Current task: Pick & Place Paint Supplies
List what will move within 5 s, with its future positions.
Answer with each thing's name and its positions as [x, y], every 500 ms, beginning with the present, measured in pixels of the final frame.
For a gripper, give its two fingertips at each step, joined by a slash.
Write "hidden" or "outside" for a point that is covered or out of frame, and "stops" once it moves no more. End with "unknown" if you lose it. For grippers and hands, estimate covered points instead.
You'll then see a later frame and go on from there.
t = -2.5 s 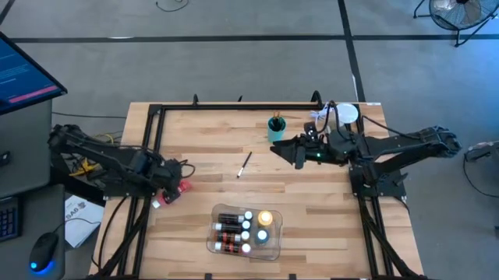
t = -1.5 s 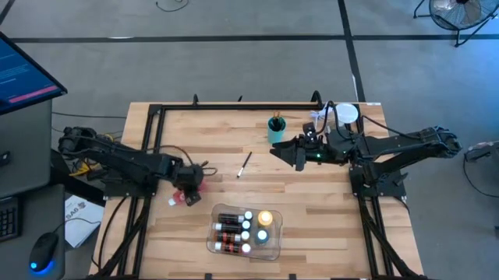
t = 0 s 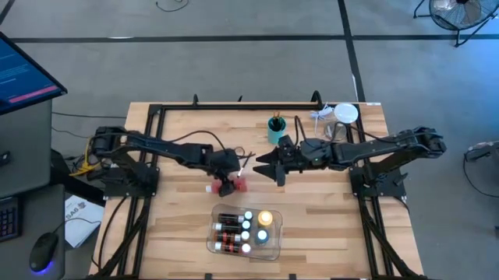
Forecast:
robot's left gripper: [234, 173]/[236, 186] [225, 157]/[231, 166] [212, 172]/[219, 177] [207, 176]/[214, 180] [203, 180]/[209, 183] [204, 181]/[210, 183] stops
robot's right gripper: [253, 168]/[256, 159] [247, 174]/[250, 164] [244, 182]/[244, 170] [239, 184]/[238, 171] [239, 184]/[238, 171] [239, 190]/[238, 177] [236, 188]/[235, 176] [237, 187]/[236, 174] [238, 186]/[235, 173] [242, 191]/[239, 179] [239, 189]/[237, 177]

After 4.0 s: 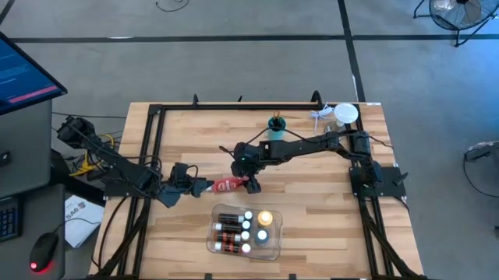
red paint bottle: [227, 184] [226, 184] [226, 184] [225, 184] [225, 186] [225, 186] [226, 186] [224, 183] [217, 159] [214, 147] [211, 137]
robot's left gripper: [207, 180]/[212, 182] [207, 180]/[212, 182] [207, 181]/[212, 182] [207, 181]/[212, 182] [207, 181]/[212, 182] [207, 181]/[212, 182] [208, 181]/[213, 182] [208, 178]/[213, 180] [198, 160]/[200, 163] [180, 134]/[179, 141] [188, 131]/[188, 139]
robot's right gripper: [238, 185]/[235, 173] [243, 191]/[240, 180] [238, 189]/[236, 177] [235, 187]/[233, 175] [235, 190]/[233, 178] [235, 191]/[234, 178] [239, 194]/[238, 183] [239, 189]/[239, 182] [229, 168]/[229, 161] [224, 151]/[225, 144] [219, 153]/[220, 146]

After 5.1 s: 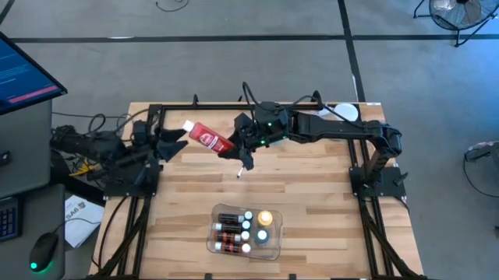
red paint bottle: [210, 138] [209, 137] [209, 136] [209, 134] [210, 132] [210, 138] [217, 168] [230, 202] [251, 237] [257, 248] [258, 251]
robot's left gripper: [189, 131]/[189, 139] [205, 134]/[203, 142] [208, 127]/[206, 134] [207, 126]/[205, 133] [208, 128]/[207, 131] [207, 132]/[206, 135] [211, 155]/[210, 158] [226, 193]/[227, 198] [250, 237]/[251, 243] [256, 243]/[258, 248] [258, 248]/[260, 253]
robot's right gripper: [219, 154]/[220, 147] [219, 156]/[219, 149] [218, 154]/[219, 147] [217, 153]/[218, 146] [217, 151]/[219, 143] [219, 155]/[220, 144] [250, 146]/[248, 133] [275, 159]/[272, 144] [298, 182]/[292, 165] [314, 197]/[306, 178] [313, 199]/[307, 181]

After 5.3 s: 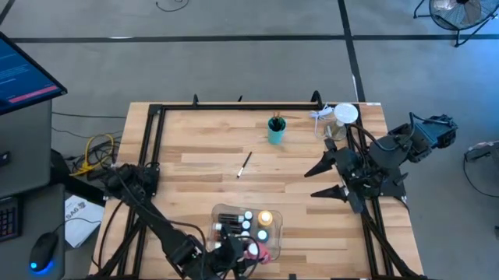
robot's right gripper: [311, 195]/[305, 177] [310, 194]/[305, 176] [310, 194]/[305, 176] [310, 193]/[305, 175] [307, 189]/[303, 171] [305, 188]/[301, 170] [306, 189]/[302, 171] [306, 189]/[302, 171] [305, 187]/[301, 169] [303, 183]/[300, 165] [303, 183]/[300, 165]

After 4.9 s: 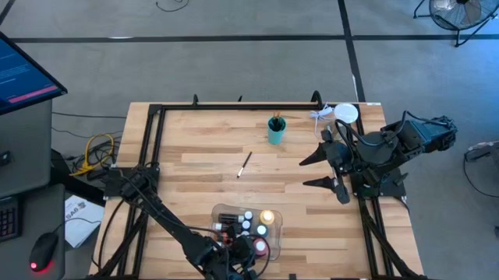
robot's left gripper: [260, 245]/[263, 252] [260, 247]/[263, 256] [260, 247]/[264, 259] [258, 247]/[262, 257] [255, 243]/[255, 244] [246, 240]/[247, 242] [248, 232]/[248, 238] [251, 232]/[251, 239] [254, 229]/[254, 236] [255, 231]/[255, 237] [256, 234]/[256, 240]

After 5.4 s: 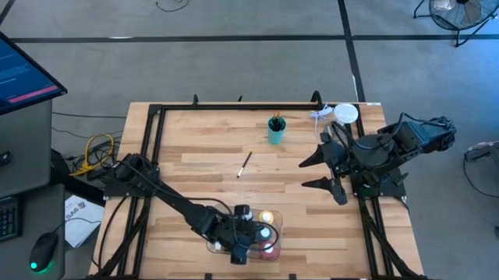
robot's left gripper: [257, 233]/[256, 238] [257, 235]/[257, 235] [258, 235]/[258, 235] [259, 235]/[259, 235] [256, 233]/[256, 233] [258, 222]/[258, 222] [258, 221]/[258, 221] [259, 218]/[259, 218] [260, 219]/[260, 219] [261, 220]/[261, 220] [254, 211]/[254, 211]

